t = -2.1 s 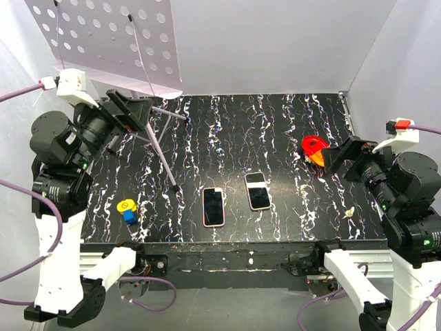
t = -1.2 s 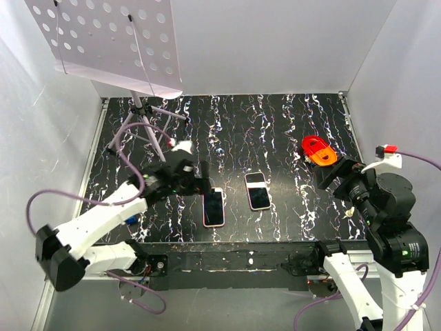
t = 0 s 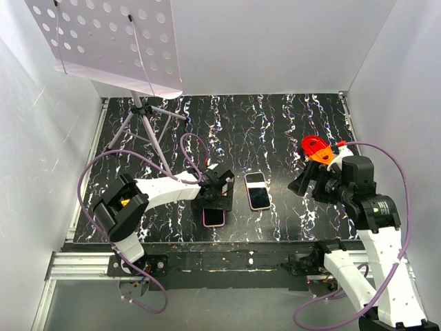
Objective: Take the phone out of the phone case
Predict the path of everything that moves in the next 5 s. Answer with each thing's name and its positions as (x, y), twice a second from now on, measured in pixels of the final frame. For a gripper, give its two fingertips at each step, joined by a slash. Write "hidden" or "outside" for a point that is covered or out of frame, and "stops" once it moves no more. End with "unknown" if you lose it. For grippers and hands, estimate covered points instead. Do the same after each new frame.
black smartphone: (214, 207) (214, 206) (213, 205) (208, 200) (202, 197) (207, 192) (227, 184) (234, 181) (234, 182) (234, 192) (231, 197)
pink phone case: (214, 207) (214, 206) (213, 205) (208, 200) (202, 197) (207, 192) (227, 184) (234, 181) (234, 182) (234, 192) (231, 197)
robot's left gripper: (202, 208)/(226, 210) (202, 204)/(222, 205) (204, 203)/(222, 205) (195, 203)/(214, 197) (195, 196)/(211, 184) (191, 196)/(211, 182) (191, 180)/(206, 170) (219, 177)/(227, 169) (230, 168)/(230, 168) (235, 188)/(236, 188) (233, 190)/(233, 190)
robot's right gripper: (290, 185)/(310, 190) (275, 193)/(296, 197) (257, 197)/(277, 199) (230, 215)/(245, 211) (209, 202)/(221, 200) (206, 203)/(207, 203) (232, 192)/(233, 192) (238, 193)/(238, 193) (236, 192)/(236, 192) (238, 202)/(243, 196) (232, 198)/(232, 198)

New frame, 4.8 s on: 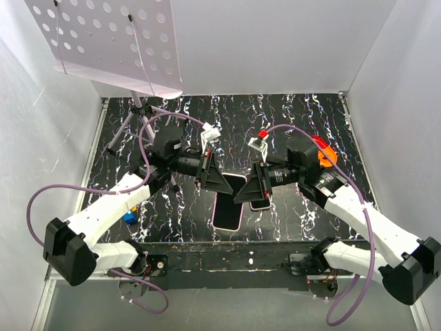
black smartphone: (229, 202) (234, 187) (240, 172) (240, 168) (240, 166) (242, 164) (244, 163) (243, 163) (241, 162) (242, 158) (244, 154)
pink phone case: (229, 202) (234, 187) (240, 172) (240, 168) (240, 166) (242, 164) (244, 163) (243, 163) (241, 162) (242, 158) (244, 154)
robot's left gripper: (233, 191)/(233, 192) (225, 175)/(231, 177) (228, 182)/(229, 181) (229, 179)/(229, 178) (230, 178)/(230, 177) (225, 184)/(227, 180) (226, 184)/(226, 182) (228, 182)/(228, 182) (223, 185)/(222, 186) (227, 181)/(227, 182) (231, 181)/(231, 182)
robot's right gripper: (233, 200)/(233, 199) (237, 186)/(238, 186) (245, 171)/(245, 171) (242, 161)/(243, 163) (238, 151)/(238, 153) (240, 150)/(240, 151) (242, 148)/(242, 149) (242, 148)/(242, 149) (237, 148)/(237, 149) (237, 142)/(236, 143) (233, 139)/(232, 139)

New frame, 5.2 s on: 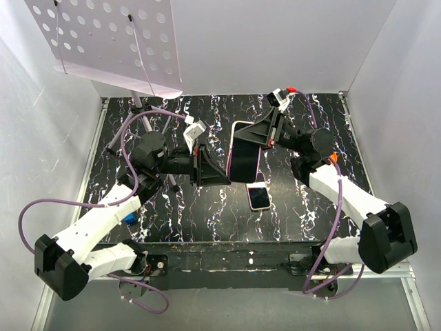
black smartphone: (245, 152) (241, 151) (245, 153) (249, 154) (250, 154) (251, 153) (252, 153) (251, 153) (246, 145) (241, 138) (239, 136)
pink phone case: (245, 152) (241, 151) (245, 153) (249, 154) (250, 154) (251, 153) (252, 153) (251, 153) (246, 146) (241, 139) (239, 138)
robot's left gripper: (231, 177)/(231, 178) (218, 168)/(222, 169) (203, 176)/(213, 183) (229, 179)/(230, 180) (238, 183)/(238, 183) (243, 180)/(243, 178) (245, 175)/(246, 173) (248, 171)/(248, 171) (242, 159)/(242, 159) (240, 153)/(240, 152) (239, 152)/(239, 151)
robot's right gripper: (234, 134)/(232, 134) (232, 125)/(231, 126) (241, 132)/(242, 133) (242, 133)/(242, 134) (243, 134)/(243, 135) (245, 131)/(245, 132) (245, 135)/(245, 135) (245, 136)/(245, 136) (246, 172)/(251, 169) (243, 168)/(245, 168) (243, 160)/(244, 161)

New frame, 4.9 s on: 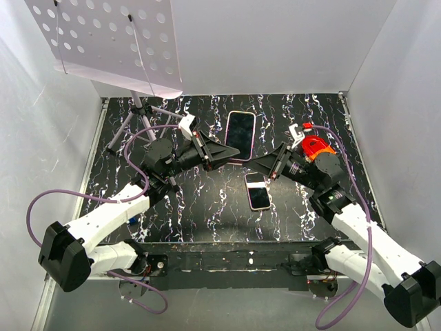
black smartphone: (240, 136) (238, 137) (240, 140) (227, 135) (222, 129) stops
pink phone case: (240, 138) (238, 138) (278, 158) (280, 165) (270, 177) (258, 187) (236, 211) (230, 218) (230, 222) stops
robot's left gripper: (239, 152)/(239, 151) (238, 152)/(238, 151) (239, 154)/(240, 153) (229, 141)/(230, 140) (224, 132)/(225, 131) (221, 138)/(225, 132) (213, 148)/(222, 138) (221, 164)/(233, 154) (211, 169)/(224, 168) (203, 184)/(216, 185) (202, 186)/(215, 187)
robot's right gripper: (244, 161)/(244, 161) (245, 156)/(245, 156) (282, 177)/(283, 177) (284, 184)/(284, 184) (277, 195)/(277, 195) (268, 202)/(268, 202) (243, 225)/(244, 225) (235, 232)/(238, 234) (244, 197)/(260, 202) (250, 191)/(268, 190) (247, 193)/(266, 191)

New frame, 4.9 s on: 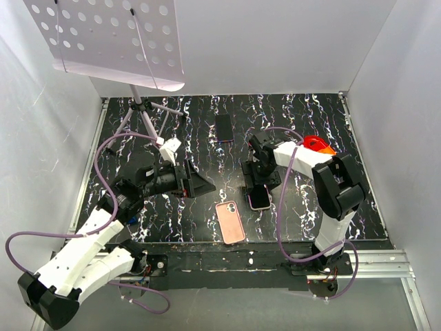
smartphone in cream case: (258, 191) (256, 191) (255, 191) (250, 183) (240, 194) (238, 187) (233, 175) stops
robot's left gripper: (202, 186)/(215, 187) (201, 187)/(215, 186) (202, 194)/(215, 185) (224, 187)/(236, 179) (235, 184)/(244, 179) (239, 180)/(241, 179) (237, 168)/(238, 168) (240, 164)/(240, 164) stops
robot's right gripper: (248, 193)/(266, 191) (247, 196)/(265, 194) (249, 195)/(265, 193) (242, 184)/(257, 181) (231, 196)/(247, 192) (228, 191)/(244, 187) (231, 222)/(238, 215) (240, 211)/(241, 207) (239, 211)/(238, 206) (237, 204)/(237, 200) (234, 208)/(234, 206)

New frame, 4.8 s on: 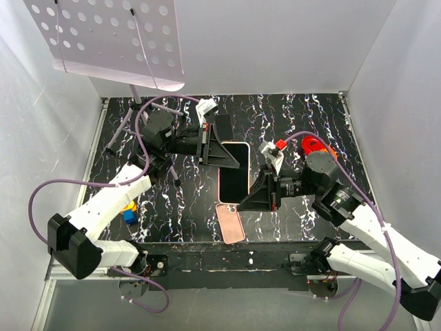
smartphone in cream case: (234, 173) (229, 172) (232, 162) (238, 157) (234, 157) (231, 158) (232, 163) (236, 169) (235, 166) (234, 163) (229, 157)
robot's left gripper: (240, 164)/(240, 164) (237, 163)/(237, 162) (249, 157)/(249, 155) (250, 150)/(250, 148) (248, 147)/(248, 145) (241, 149)/(241, 147) (234, 159)/(238, 156) (238, 163)/(239, 163) (235, 157)/(235, 156) (234, 155)/(234, 154) (231, 150)/(231, 150)
robot's right gripper: (236, 206)/(236, 205) (233, 208)/(233, 205) (228, 185)/(228, 185) (238, 195)/(246, 183) (235, 185)/(238, 178) (228, 167)/(230, 167) (234, 168)/(235, 168) (238, 183)/(238, 182) (243, 194)/(241, 189) (244, 196)/(242, 194) (239, 190)/(238, 189)

